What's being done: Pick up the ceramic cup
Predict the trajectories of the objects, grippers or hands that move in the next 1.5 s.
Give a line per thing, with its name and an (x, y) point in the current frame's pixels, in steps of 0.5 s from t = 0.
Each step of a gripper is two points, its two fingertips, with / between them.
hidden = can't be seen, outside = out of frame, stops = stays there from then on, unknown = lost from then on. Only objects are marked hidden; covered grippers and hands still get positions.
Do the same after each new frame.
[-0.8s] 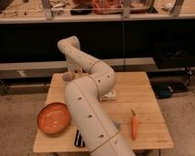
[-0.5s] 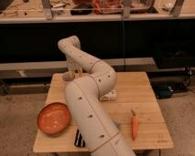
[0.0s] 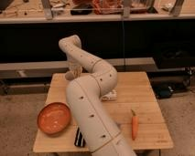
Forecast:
small ceramic cup: (72, 78) (73, 77) (74, 76) (75, 75)
robot's right gripper: (78, 80)/(77, 81) (79, 78)/(78, 79) (81, 77)/(79, 78) (82, 76)/(80, 77)

